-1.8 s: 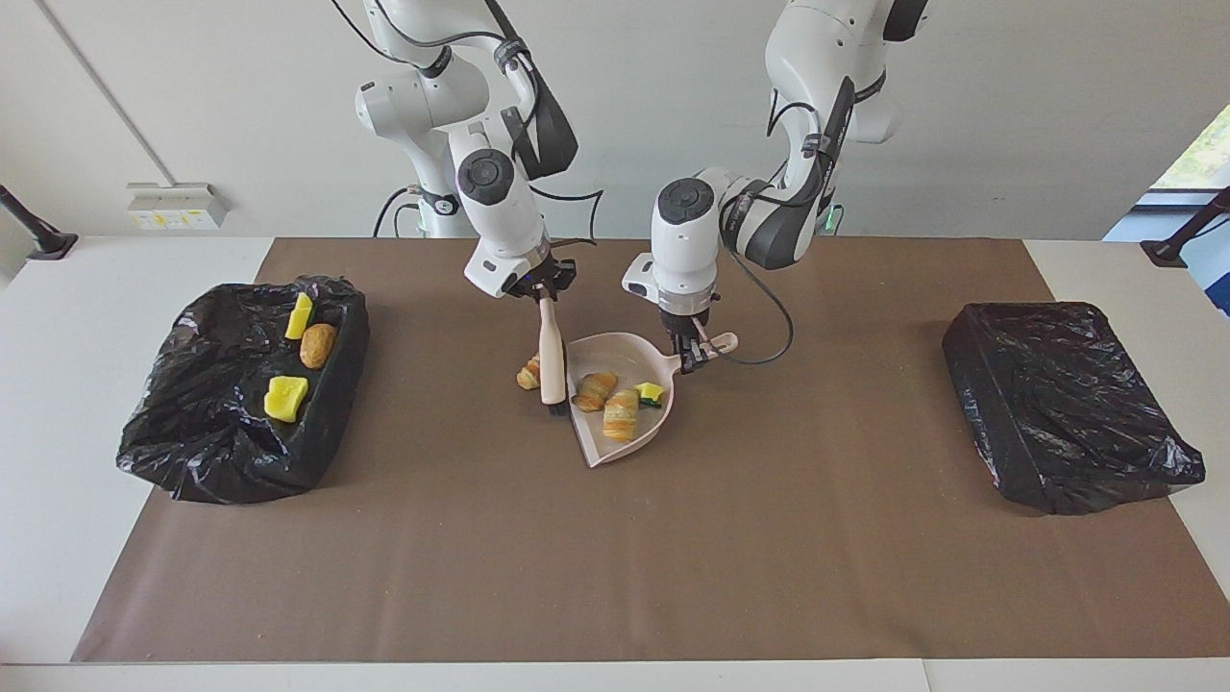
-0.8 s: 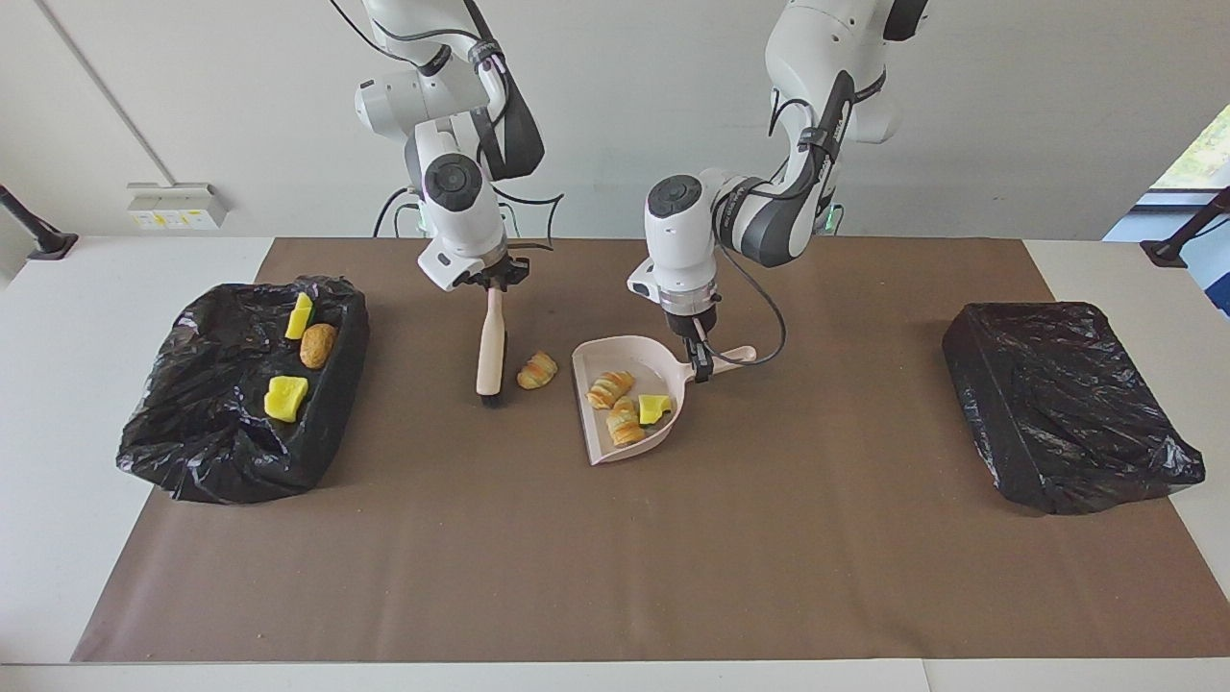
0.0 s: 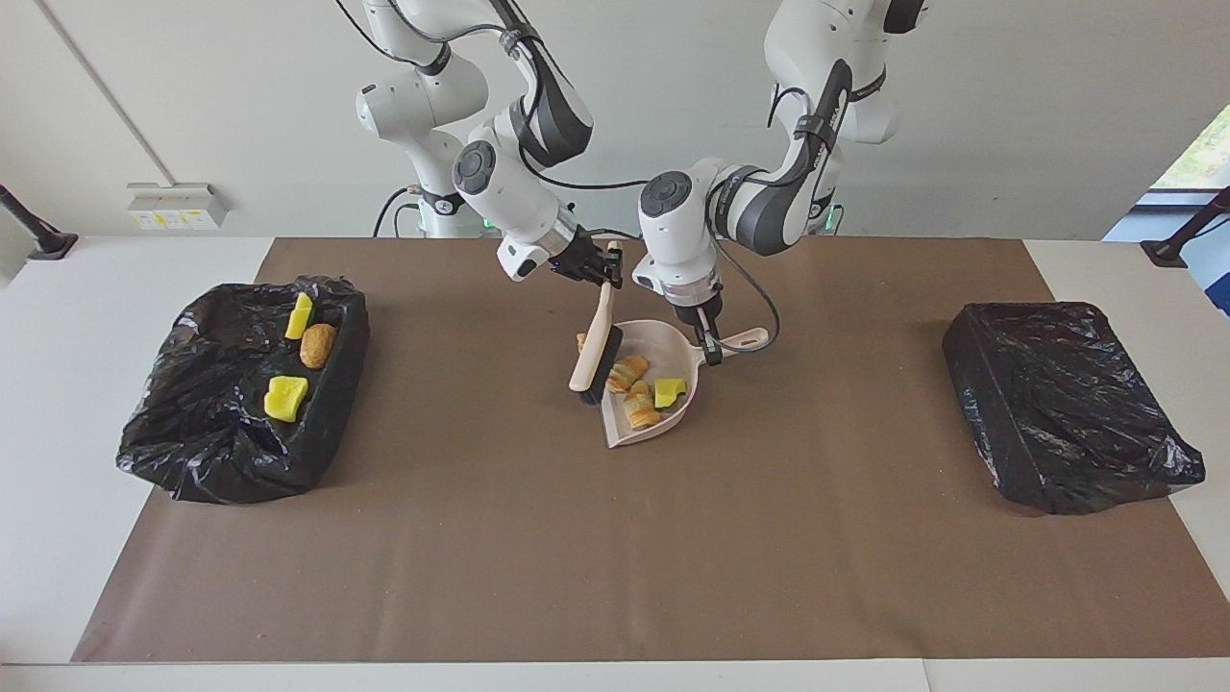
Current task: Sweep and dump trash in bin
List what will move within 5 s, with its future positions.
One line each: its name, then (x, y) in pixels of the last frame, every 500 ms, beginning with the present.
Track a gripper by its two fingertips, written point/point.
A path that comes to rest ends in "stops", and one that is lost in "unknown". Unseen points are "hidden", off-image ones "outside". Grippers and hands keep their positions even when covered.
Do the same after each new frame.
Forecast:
beige hand brush: (598, 336) (604, 341) (588, 333) (582, 307) (592, 273) (579, 273) stops
pink dustpan: (650, 379) (650, 379) (676, 391) (780, 380) (938, 367) (1092, 358) (1144, 358) (1172, 346) (1203, 327) (1125, 338) (969, 347)
small bread roll: (594, 346) (607, 346) (641, 358) (740, 346) (886, 334) (1027, 329) (1071, 330) (1016, 353) (1003, 358) (1003, 358) hidden
striped croissant: (627, 373) (627, 373) (653, 385) (753, 374) (907, 363) (1057, 358) (1100, 358) (1101, 357) (1036, 373) stops
golden pastry: (640, 406) (640, 406) (668, 420) (774, 413) (947, 400) (1118, 389) (1151, 392) (1149, 391) (1088, 415) stops
yellow sponge piece: (669, 392) (669, 392) (699, 404) (804, 397) (974, 381) (1134, 364) (1170, 367) (1168, 366) (1094, 394) stops
robot's left gripper: (710, 351)/(714, 364) (710, 352)/(715, 365) (739, 365)/(745, 379) (837, 356)/(845, 370) (1012, 328)/(1027, 343) (1161, 307)/(1183, 319) outside outside outside (1223, 267)/outside (1023, 276)/(1043, 288)
robot's right gripper: (608, 285)/(619, 285) (620, 290)/(632, 289) (593, 280)/(606, 279) (577, 265)/(591, 265) (592, 231)/(604, 231) (578, 237)/(590, 238) (571, 236)/(600, 237) (562, 253)/(610, 253) (508, 283)/(561, 286) (401, 291)/(460, 295) (352, 249)/(415, 256)

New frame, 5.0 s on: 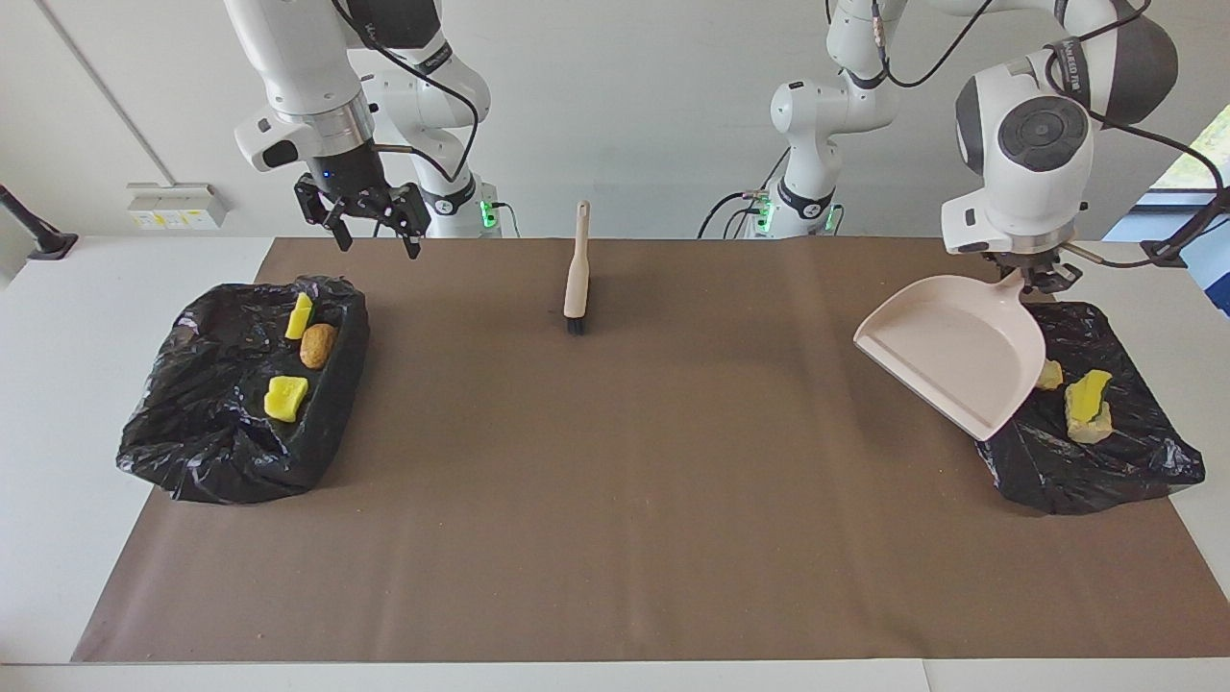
pink dustpan: (957, 348) (818, 355) (701, 386) (645, 415) (620, 433) (610, 442) stops
robot's left gripper: (1009, 277)/(1029, 288) (849, 283)/(869, 291) (718, 314)/(737, 320) (645, 352)/(664, 356) (616, 372)/(635, 372) (602, 385)/(620, 385) (597, 382)/(625, 382) (628, 392)/(684, 396) (763, 355)/(830, 363) (879, 259)/(954, 267) (944, 236)/(1021, 242)
robot's right gripper: (351, 248)/(414, 255) (310, 215)/(377, 220) (275, 212)/(341, 216) stops

